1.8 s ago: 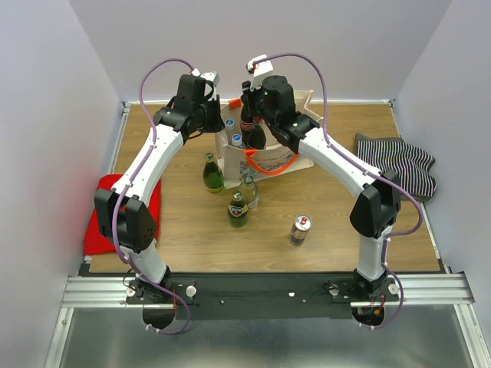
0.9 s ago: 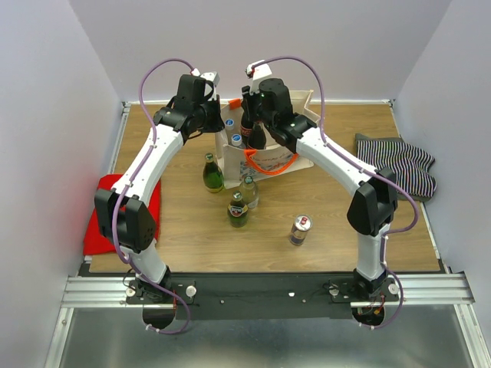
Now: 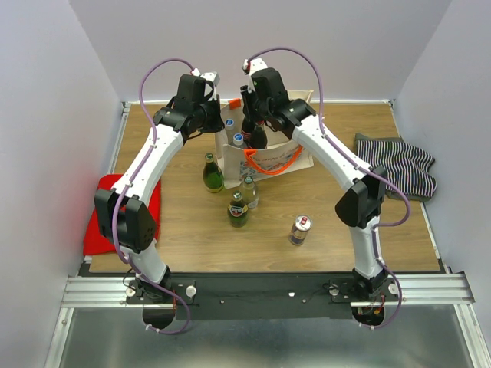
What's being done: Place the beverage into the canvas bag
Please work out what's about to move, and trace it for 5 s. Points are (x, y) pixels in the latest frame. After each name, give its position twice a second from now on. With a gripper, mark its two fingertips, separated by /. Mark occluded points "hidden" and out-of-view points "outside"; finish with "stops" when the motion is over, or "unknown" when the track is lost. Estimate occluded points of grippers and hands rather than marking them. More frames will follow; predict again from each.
robot's left gripper: (223, 125)/(223, 125) (223, 125)/(223, 125) (223, 125)/(223, 125) (223, 125)/(223, 125) (218, 118)/(228, 119) (213, 111)/(231, 112) (210, 110)/(229, 111) (208, 110)/(228, 111) stops
robot's right gripper: (244, 111)/(251, 109) (236, 107)/(248, 103) (234, 104)/(247, 100) (234, 99)/(249, 94) (258, 98)/(277, 93) (282, 130)/(302, 124) (289, 175)/(307, 166) (297, 210)/(317, 204) (291, 215)/(311, 209) (290, 219)/(309, 214) (296, 224)/(307, 221)

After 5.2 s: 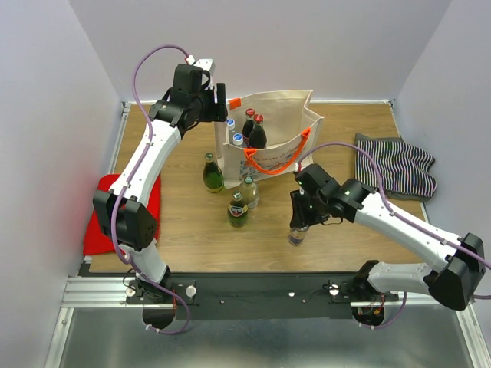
silver and blue can: (298, 231) (296, 206) (292, 168) (290, 132) (295, 107) (285, 112) (275, 120) (271, 124) (270, 133) (269, 137) (269, 139)
robot's right gripper: (296, 224)/(306, 221) (290, 197)/(303, 194) (291, 165)/(307, 162) (286, 124)/(303, 121) (292, 101)/(307, 100) (282, 104)/(295, 103) (272, 112)/(285, 111) (267, 116)/(279, 115) (264, 123)/(276, 122) (262, 127)/(274, 126) (261, 127)/(273, 126)

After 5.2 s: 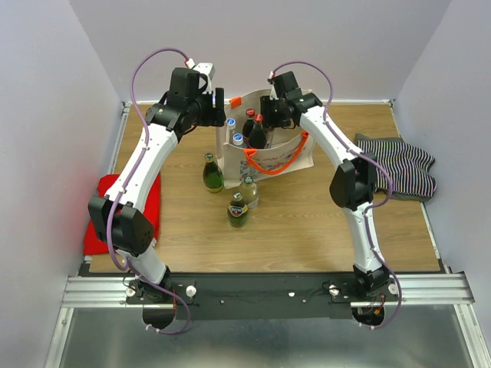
green glass bottle: (213, 174) (213, 174) (213, 174) (213, 174) (213, 174) (213, 174) (212, 174) (211, 173) (210, 166) (206, 146) (201, 116)
robot's left gripper: (204, 115)/(225, 117) (204, 116)/(225, 118) (205, 116)/(225, 118) (204, 115)/(225, 117) (196, 135)/(217, 138) (196, 159)/(216, 161) (198, 157)/(218, 159) (205, 158)/(214, 159) (205, 157)/(212, 157) (201, 128)/(209, 128) (191, 93)/(200, 94)
robot's right gripper: (260, 127)/(272, 126) (260, 127)/(271, 127) (260, 122)/(274, 121) (261, 99)/(277, 98) (274, 74)/(292, 74) (281, 78)/(299, 78) (282, 81)/(300, 81) (282, 82)/(301, 83) (285, 84)/(304, 84) (308, 107)/(326, 108) (314, 114)/(329, 115)

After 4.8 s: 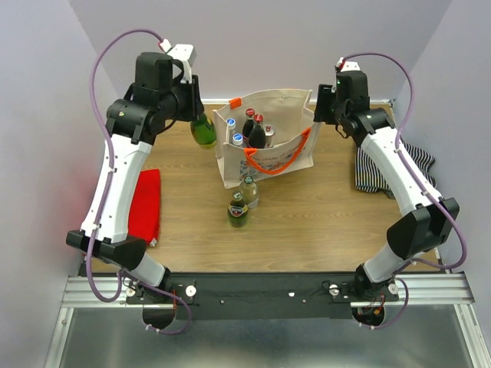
green glass bottle: (203, 127) (212, 113) (232, 109) (260, 115) (283, 122) (283, 133) (277, 143) (276, 144) hidden hidden hidden
robot's left gripper: (194, 106)/(203, 107) (198, 89)/(207, 90) (222, 74)/(230, 76) (262, 79)/(269, 82) (283, 90)/(290, 92) (286, 106)/(293, 109) (278, 129)/(285, 132) (277, 128)/(284, 131) (276, 133)/(282, 136) (273, 137)/(280, 140) (269, 136)/(280, 141)
robot's right gripper: (316, 112)/(333, 113) (314, 122)/(324, 122) (318, 137)/(318, 137) (316, 139)/(316, 139) (314, 141)/(314, 141) (312, 143)/(312, 143) stops

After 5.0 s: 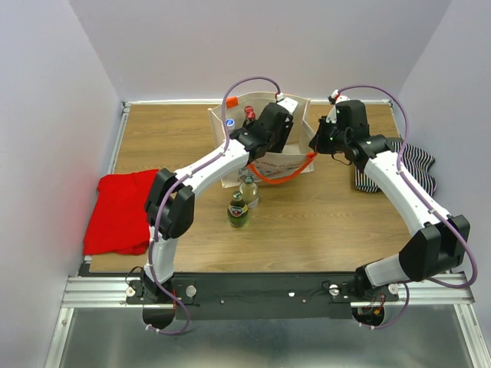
robot's left gripper: (269, 136)/(280, 141) (264, 131)/(279, 138) (274, 124)/(290, 133) (274, 112)/(292, 122) (264, 95)/(287, 106) (234, 94)/(263, 104) (203, 107)/(232, 111) (188, 111)/(217, 111) (186, 115)/(214, 115) stops
robot's right gripper: (311, 144)/(311, 144) (311, 144)/(311, 144) (311, 144)/(311, 144) (310, 138)/(312, 138) (307, 124)/(318, 125) (283, 132)/(297, 129) (250, 163)/(264, 158) (245, 182)/(256, 176) (242, 183)/(253, 177) (241, 184)/(251, 179) (243, 182)/(248, 180)

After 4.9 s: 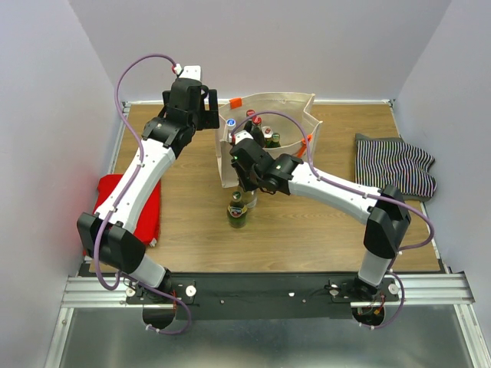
clear glass bottle: (248, 194) (249, 193) (253, 187) (255, 169) (264, 144) (283, 129) (294, 112) (297, 115) (295, 115) (298, 118) (298, 124)
robot's left gripper: (183, 116)/(211, 116) (185, 116)/(213, 116) (188, 115)/(216, 115) (189, 115)/(217, 115) (190, 115)/(218, 115) (198, 116)/(225, 118) (212, 124)/(229, 126) (220, 127)/(223, 127) stops
robot's right gripper: (244, 182)/(248, 180) (244, 182)/(250, 179) (248, 172)/(254, 170) (255, 158)/(262, 156) (266, 130)/(273, 128) (290, 113)/(298, 111) (299, 88)/(308, 88) (304, 94)/(312, 93) (293, 94)/(300, 93) (300, 96)/(306, 96) (300, 102)/(306, 102)

